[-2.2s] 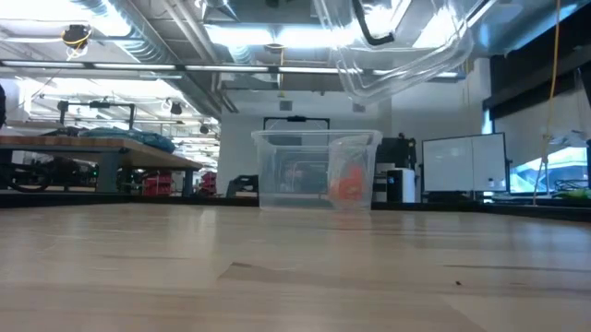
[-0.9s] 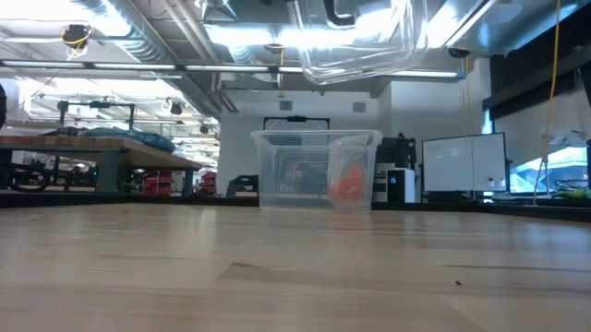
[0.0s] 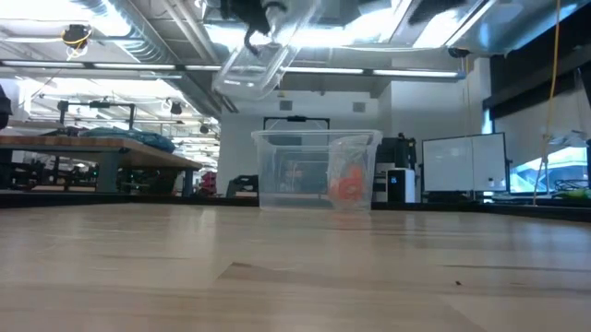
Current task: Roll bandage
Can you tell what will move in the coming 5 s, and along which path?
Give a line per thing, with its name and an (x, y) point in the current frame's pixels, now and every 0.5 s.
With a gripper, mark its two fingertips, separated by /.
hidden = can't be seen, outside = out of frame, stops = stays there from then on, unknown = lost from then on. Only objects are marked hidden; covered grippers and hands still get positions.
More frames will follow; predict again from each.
clear plastic lid with black handle: (270, 40) (285, 65) (293, 70) (289, 56) (277, 74) (283, 96) (292, 102) (300, 113) (301, 124) (300, 129) (299, 128)
clear plastic box: (316, 170) (316, 170) (316, 170) (302, 168) stops
clear bag with orange bandage: (348, 173) (348, 173) (348, 173) (335, 173) (331, 172) (331, 172) (335, 172) (339, 172) (337, 172) stops
robot's left gripper: (265, 33)/(266, 32) (269, 64)/(269, 63) (278, 69)/(278, 69) (275, 64)/(275, 64) (253, 82)/(252, 82) (282, 99)/(281, 99) (286, 106)/(285, 106) (302, 111)/(302, 111) (305, 131)/(304, 132) (305, 134)/(304, 135) (307, 136)/(305, 137)
robot's right gripper: (410, 16)/(418, 15) (394, 98)/(402, 98) (385, 135)/(393, 137) (381, 153)/(388, 154) (377, 149)/(383, 150) (365, 156)/(372, 157) stops

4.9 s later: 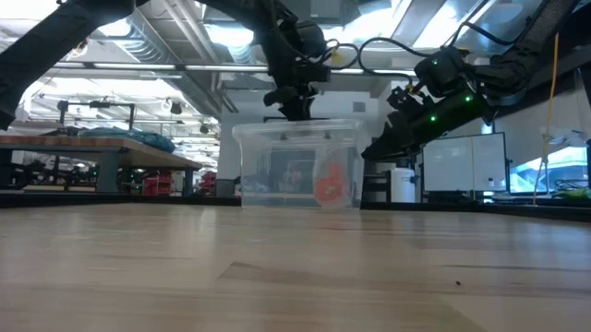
robot's left gripper: (306, 137)/(304, 137) (306, 131)/(302, 134) (299, 76)/(298, 76) (272, 61)/(273, 58) (232, 91)/(233, 88) (237, 88)/(240, 84) (239, 45)/(239, 45) (202, 60)/(202, 60) (197, 60)/(197, 60) (169, 58)/(169, 58) (164, 72)/(164, 72)
robot's right gripper: (362, 154)/(368, 157) (366, 160)/(372, 162) (386, 132)/(388, 137) (367, 125)/(367, 132) (335, 152)/(342, 152) (342, 152)/(347, 152) (399, 66)/(395, 73) (428, 66)/(427, 69) (428, 69)/(428, 69) (429, 69)/(429, 70) (435, 69)/(435, 70)

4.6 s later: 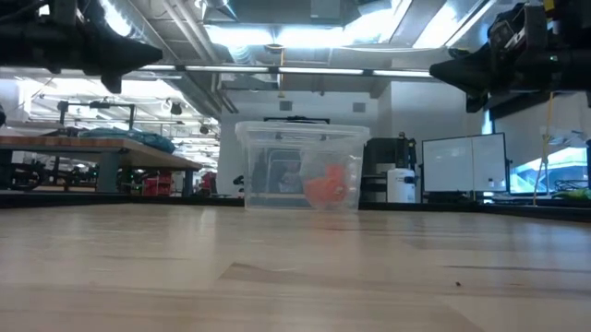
robot's left gripper: (165, 60)/(165, 60) (164, 73)/(164, 73) (163, 70)/(162, 70) (163, 69)/(163, 69) (164, 87)/(163, 86) stops
robot's right gripper: (430, 68)/(430, 68) (437, 66)/(436, 67) (461, 74)/(460, 75) (466, 84)/(466, 84) (465, 88)/(464, 89) stops

